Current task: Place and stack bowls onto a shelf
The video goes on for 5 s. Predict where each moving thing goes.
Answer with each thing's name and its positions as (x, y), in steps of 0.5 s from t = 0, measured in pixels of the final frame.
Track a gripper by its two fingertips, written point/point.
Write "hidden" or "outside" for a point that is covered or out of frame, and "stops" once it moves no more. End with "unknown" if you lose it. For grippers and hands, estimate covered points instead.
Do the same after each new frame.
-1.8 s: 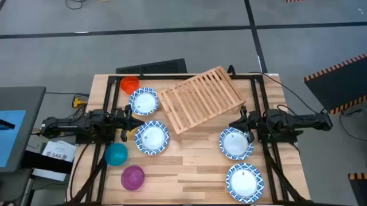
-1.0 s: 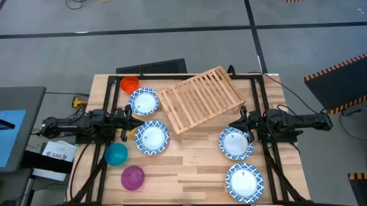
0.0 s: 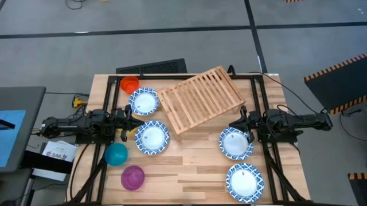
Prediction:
yellow bowl: (127, 123) (127, 123) (127, 123) (127, 123) (127, 123) (127, 123) (128, 122) (133, 118) (146, 111) (160, 103) hidden
robot's left gripper: (145, 124)/(145, 124) (143, 117)/(143, 117) (140, 102)/(139, 103) (136, 118)/(142, 121) (135, 123)/(142, 125) (134, 122)/(142, 122) (137, 121)/(142, 121) (140, 122)/(140, 122) (140, 122)/(140, 122) (163, 109)/(163, 109) (182, 109)/(182, 109)

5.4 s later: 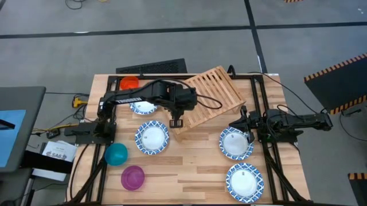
robot's left gripper: (182, 110)/(182, 110) (181, 108)/(181, 108) (181, 111)/(181, 111) (181, 112)/(181, 112) (181, 113)/(181, 115) (184, 108)/(185, 114) (191, 106)/(193, 115) (189, 110)/(191, 117) (169, 106)/(169, 113) (162, 108)/(163, 115) (160, 103)/(162, 109)
robot's right gripper: (229, 125)/(229, 124) (229, 125)/(229, 124) (229, 125)/(229, 124) (229, 125)/(229, 124) (229, 125)/(229, 124) (229, 125)/(229, 124) (229, 125)/(229, 124) (229, 125)/(229, 124) (245, 108)/(244, 108) (241, 100)/(240, 100) (237, 132)/(237, 132)

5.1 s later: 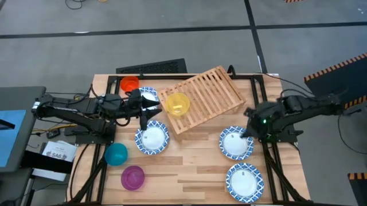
blue patterned white plate: (236, 143) (236, 143) (236, 143) (236, 143) (235, 150) (219, 125) (217, 109) (216, 94) (215, 89) stops
robot's right gripper: (241, 139)/(242, 139) (252, 154)/(255, 153) (247, 148)/(255, 148) (247, 147)/(252, 147) (248, 150)/(248, 150) (230, 127)/(230, 127) (236, 93)/(236, 93) (229, 91)/(229, 91) (226, 91)/(227, 91) (228, 89)/(232, 89) (237, 95)/(243, 94)

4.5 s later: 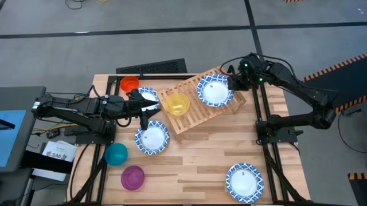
orange bowl: (130, 85) (130, 85) (130, 85) (130, 85) (130, 85) (130, 85) (130, 85) (130, 85) (129, 85) (126, 84) (123, 80)
robot's left gripper: (158, 103)/(161, 109) (159, 104)/(161, 110) (162, 104)/(163, 110) (161, 99)/(163, 105) (141, 74)/(147, 76) (123, 86)/(128, 90) (129, 91)/(133, 95) (128, 91)/(132, 95) (128, 89)/(131, 94) (128, 90)/(129, 93) (129, 88)/(129, 88)
robot's right gripper: (228, 89)/(232, 89) (237, 95)/(243, 94) (240, 99)/(241, 96) (239, 97)/(237, 92) (231, 98)/(231, 94) (224, 99)/(225, 96) (221, 106)/(221, 103) (215, 111)/(216, 108) (210, 116)/(212, 113) stops

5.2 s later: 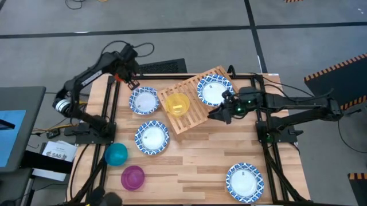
orange bowl: (123, 73) (148, 82) (172, 91) (177, 96) (177, 100) (177, 101) stops
robot's left gripper: (131, 79)/(131, 79) (155, 88)/(155, 88) (173, 107)/(173, 107) (174, 109)/(174, 109) (173, 112)/(173, 112) (174, 112)/(174, 112) (175, 103)/(173, 109) (177, 97)/(178, 105) (165, 102)/(165, 108) (159, 101)/(159, 107) (153, 109)/(153, 116)
robot's right gripper: (207, 116)/(208, 113) (214, 108)/(212, 104) (214, 108)/(212, 103) (213, 110)/(212, 105) (213, 109)/(212, 105) (213, 109)/(212, 105) (213, 108)/(212, 103) stops

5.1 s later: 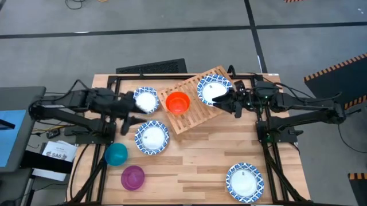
teal bowl: (116, 154) (116, 154) (116, 154) (116, 156) (118, 160) (124, 157) (157, 114) (174, 104) (176, 100) stops
robot's left gripper: (148, 115)/(147, 122) (124, 148)/(121, 154) (130, 149)/(126, 155) (129, 149)/(126, 154) (126, 151)/(126, 151) (122, 148)/(122, 148) (153, 103)/(153, 103) (174, 93)/(174, 93) (172, 89)/(172, 89) (173, 91)/(173, 92) (173, 86)/(174, 90)
robot's right gripper: (213, 104)/(212, 100) (209, 103)/(209, 99) (204, 106)/(205, 102) (204, 107)/(205, 103) (204, 107)/(205, 103) (204, 107)/(205, 103) (206, 102)/(204, 97) (206, 105)/(204, 99) (206, 109)/(204, 103) stops

